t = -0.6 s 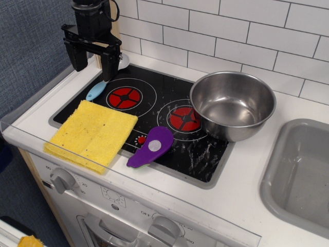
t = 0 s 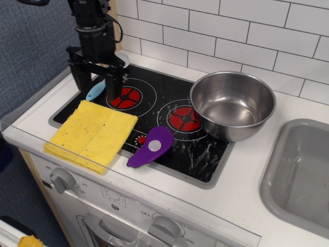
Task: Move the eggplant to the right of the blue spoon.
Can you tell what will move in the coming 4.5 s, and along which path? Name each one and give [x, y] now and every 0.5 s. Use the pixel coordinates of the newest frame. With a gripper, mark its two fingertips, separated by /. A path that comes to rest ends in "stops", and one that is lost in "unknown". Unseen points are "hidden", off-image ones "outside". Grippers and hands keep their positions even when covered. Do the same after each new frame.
purple toy eggplant: [153, 147] [153, 147] [153, 147] [152, 147] [147, 140] [136, 100] [127, 86] [123, 84] stops
black robot gripper: [85, 91]/[113, 100] [105, 112]/[133, 129] [124, 133]/[153, 158] [132, 148]/[158, 169] [131, 148]/[153, 166] [121, 107]/[143, 121] [113, 95]/[134, 104] [108, 92]/[131, 101] [104, 86]/[130, 96] [100, 80]/[129, 92]

